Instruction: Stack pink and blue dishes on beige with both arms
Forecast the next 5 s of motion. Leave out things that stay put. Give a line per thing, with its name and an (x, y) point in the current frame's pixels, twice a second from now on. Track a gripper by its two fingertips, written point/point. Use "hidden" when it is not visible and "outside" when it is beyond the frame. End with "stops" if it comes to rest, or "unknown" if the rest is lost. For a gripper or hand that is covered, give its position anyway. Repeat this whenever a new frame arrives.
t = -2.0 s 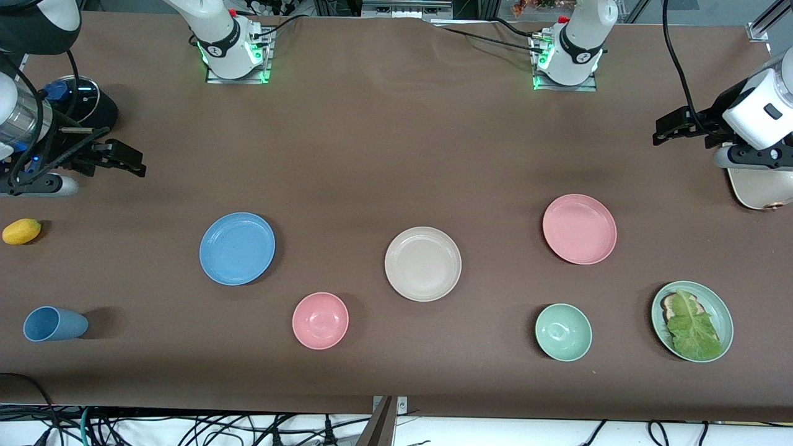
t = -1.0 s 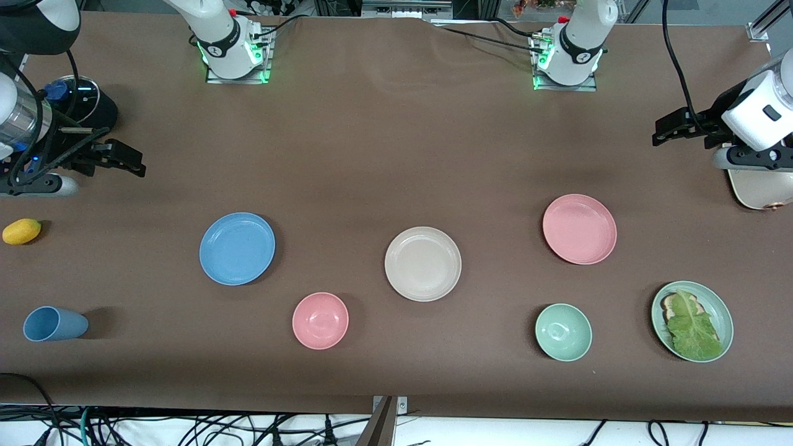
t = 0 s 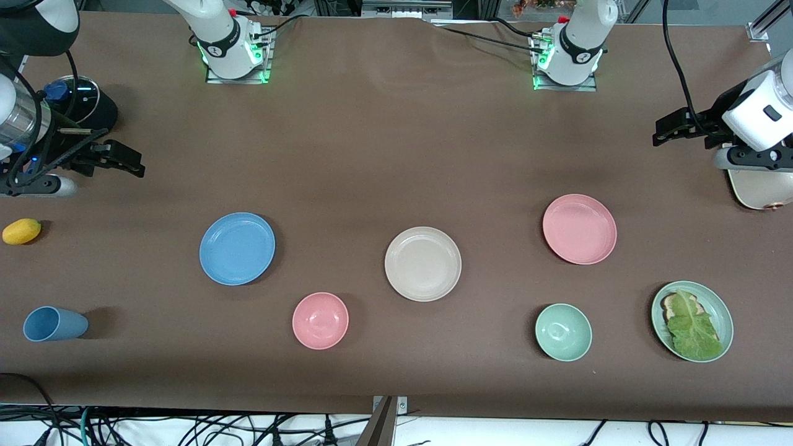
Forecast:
robot's left gripper: (655, 141)/(703, 144) (646, 153)/(691, 156) (626, 191)/(667, 193) (606, 210)/(643, 211) (620, 227)/(649, 234) (626, 234)/(648, 242) (612, 236)/(632, 243) (604, 230)/(624, 236) (600, 228)/(615, 232) (603, 229)/(604, 229) (603, 232)/(604, 232)

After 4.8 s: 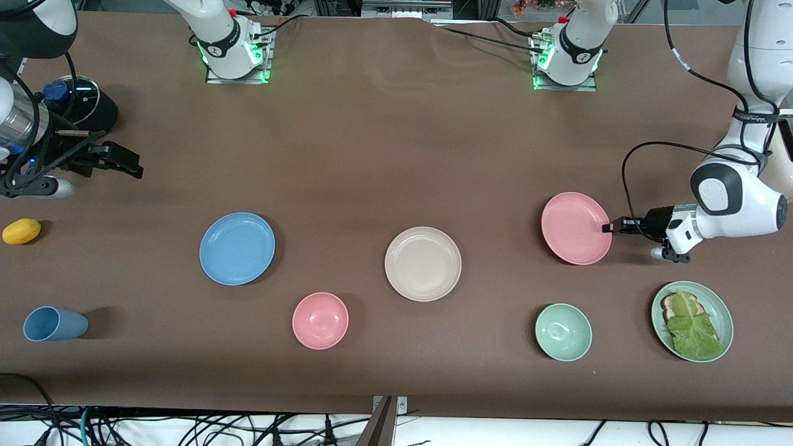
pink plate: (576, 228) (553, 239) (506, 249) (459, 255) (446, 257) (434, 259) (424, 261) stops
blue plate: (237, 248) (237, 248) (237, 248) (237, 248) (237, 248) (237, 248) (237, 248) (236, 245) (234, 248) (238, 253) (275, 251)
robot's left gripper: (603, 229)/(605, 229) (587, 240)/(588, 240) (540, 246)/(541, 246) (493, 249)/(495, 249) (463, 247)/(465, 247) (457, 251)/(459, 251) (456, 254)/(458, 253) (452, 256)/(467, 255) (464, 254)/(482, 253) (522, 240)/(546, 242) (576, 234)/(604, 240)
robot's right gripper: (93, 173)/(139, 174) (112, 189)/(156, 190) (135, 222)/(176, 219) (161, 236)/(198, 234) (173, 245)/(207, 243) (176, 242)/(208, 240) (191, 245)/(211, 244) (200, 246)/(203, 246) (197, 248)/(199, 248) (190, 254)/(191, 254) (228, 253)/(230, 253)

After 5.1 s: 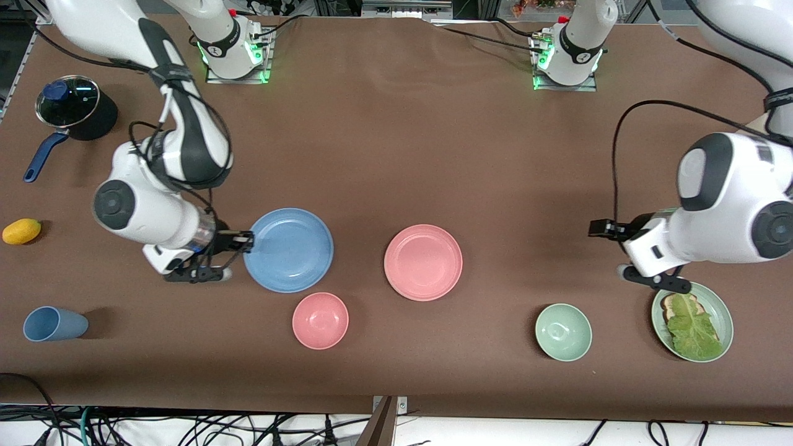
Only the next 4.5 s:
blue plate: (289, 250) (357, 242) (381, 247) (406, 251) (421, 258) stops
robot's left gripper: (590, 232)/(621, 240) (620, 222)/(658, 235) (639, 201)/(682, 216) (657, 208)/(702, 214) (656, 204)/(700, 199) (664, 197)/(710, 192) (671, 182)/(719, 179) (672, 181)/(721, 179) (669, 176)/(719, 179) (661, 163)/(712, 168)
robot's right gripper: (244, 249)/(246, 249) (316, 233)/(318, 233) (368, 231)/(369, 232) (383, 235)/(384, 235) (382, 239)/(388, 241) (355, 246)/(374, 253) (260, 257)/(298, 262) (173, 216)/(216, 217) (121, 170)/(167, 170) (120, 170)/(167, 169)

